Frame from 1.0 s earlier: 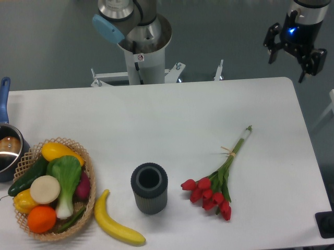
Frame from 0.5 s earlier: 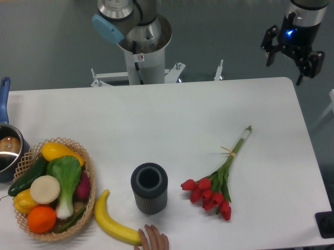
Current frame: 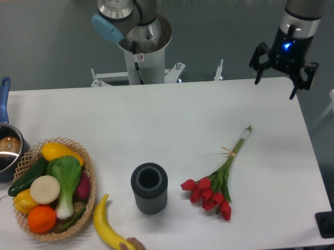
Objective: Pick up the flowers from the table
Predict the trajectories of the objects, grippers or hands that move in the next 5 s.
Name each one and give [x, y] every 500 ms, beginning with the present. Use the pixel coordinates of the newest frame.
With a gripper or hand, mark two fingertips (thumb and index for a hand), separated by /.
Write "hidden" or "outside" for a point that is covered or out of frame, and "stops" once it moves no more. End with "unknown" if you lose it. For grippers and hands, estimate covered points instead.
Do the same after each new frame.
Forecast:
bunch of red tulips: [217, 179] [217, 179] [217, 179] [217, 179] [217, 179] [217, 179] [216, 178] [216, 178] [224, 176] [244, 166] [263, 146]
yellow banana: [111, 232] [145, 247] [142, 246] [129, 242] [116, 237] [116, 234] [116, 230] stops
dark grey ribbed vase: [150, 189] [150, 189] [145, 183] [138, 175] [131, 168] stops
human hand: [121, 244]/[129, 239] outside outside outside [129, 249]/[134, 241] outside outside outside outside outside outside
gripper: [290, 96]/[258, 83] [275, 122]/[243, 110] [263, 148]/[235, 133] [254, 162]/[229, 146] [245, 168]/[222, 152] [239, 170]/[217, 155] [233, 169]/[222, 161] [230, 166]/[225, 163] [240, 163]/[236, 160] [261, 151]/[256, 149] [262, 145]/[256, 143]

